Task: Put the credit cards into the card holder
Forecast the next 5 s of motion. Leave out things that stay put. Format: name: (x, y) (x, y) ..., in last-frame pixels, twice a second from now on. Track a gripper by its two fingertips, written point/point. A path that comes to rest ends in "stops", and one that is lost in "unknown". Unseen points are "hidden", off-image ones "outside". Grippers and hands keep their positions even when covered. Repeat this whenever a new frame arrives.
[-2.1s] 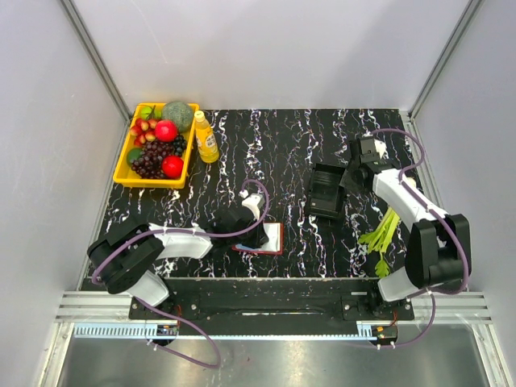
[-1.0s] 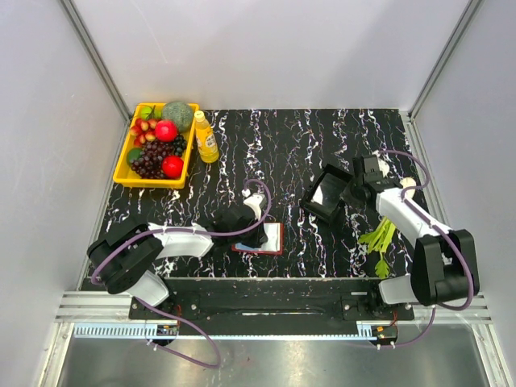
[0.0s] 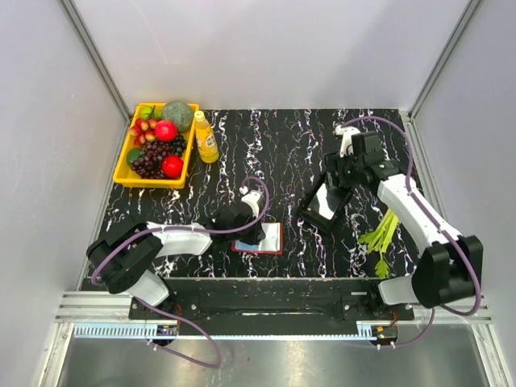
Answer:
right gripper: (329, 187)/(339, 192) (321, 195)/(333, 203) (313, 202)/(327, 214) (312, 204)/(327, 216) (315, 200)/(331, 213) (316, 197)/(330, 209) stops

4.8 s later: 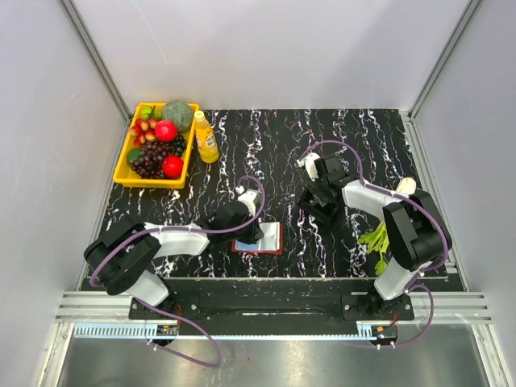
black plastic card tray: (323, 198) (323, 193) (323, 193) (325, 193) (326, 193) (326, 192) (326, 191) (327, 188) stops
right gripper: (314, 200)/(327, 207) (315, 196)/(330, 206) (314, 199)/(329, 206) (314, 198)/(326, 203) (316, 196)/(328, 202) (318, 196)/(331, 198) (321, 195)/(333, 194) (324, 189)/(335, 192) (324, 192)/(335, 193) (320, 198)/(334, 193) (318, 196)/(331, 191)

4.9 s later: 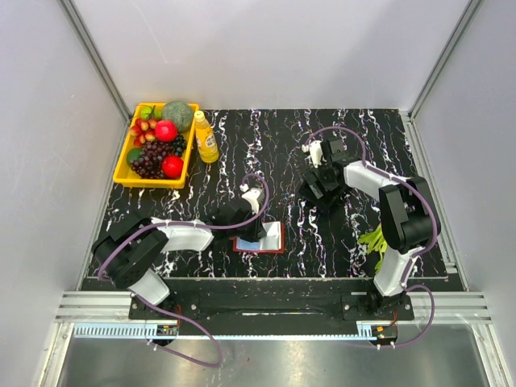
black plastic card tray: (326, 185) (327, 183) (327, 182) (321, 197) (315, 210) (315, 210) (316, 210) (316, 209) (318, 209) (319, 208) (322, 207)
right gripper: (317, 197)/(331, 191) (319, 193)/(332, 190) (322, 190)/(332, 189) (313, 206)/(325, 203) (304, 222)/(318, 216) (304, 220)/(319, 214) (307, 216)/(321, 213) (307, 216)/(320, 211) (303, 214)/(316, 207) (305, 215)/(318, 209) (307, 216)/(320, 211)

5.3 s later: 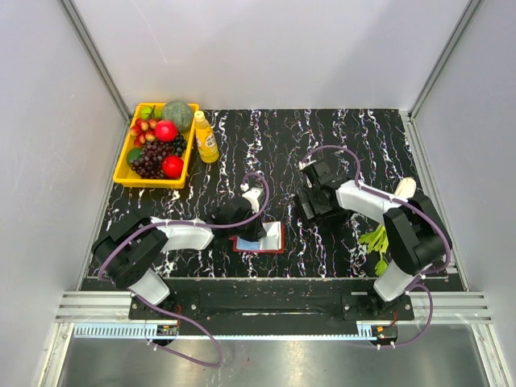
black plastic card tray: (323, 206) (315, 198) (312, 192) (314, 191) (316, 190) (317, 190) (317, 190) (316, 190) (314, 192) stops
right gripper: (308, 218)/(322, 213) (303, 206)/(315, 209) (301, 194)/(313, 203) (304, 191)/(317, 199) (307, 190)/(319, 198) (307, 195)/(319, 200) (306, 202)/(319, 201) (306, 201)/(318, 201) (305, 198)/(316, 201) (305, 196)/(315, 201) (306, 193)/(315, 197)

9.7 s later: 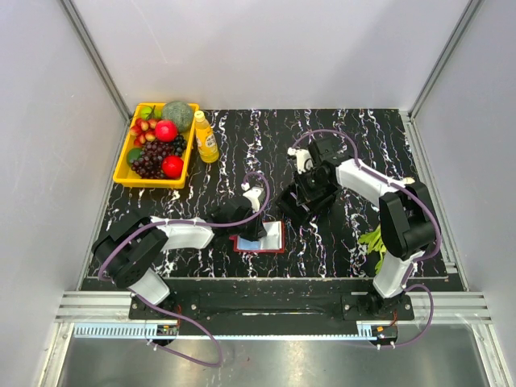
right gripper: (302, 201)/(312, 198) (297, 205)/(307, 202) (296, 205)/(306, 202) (296, 205)/(306, 202) (296, 204)/(306, 200) (296, 202)/(307, 198) (299, 199)/(310, 196) (301, 200)/(313, 195) (304, 198)/(315, 194) (309, 193)/(318, 189) (308, 193)/(318, 189)

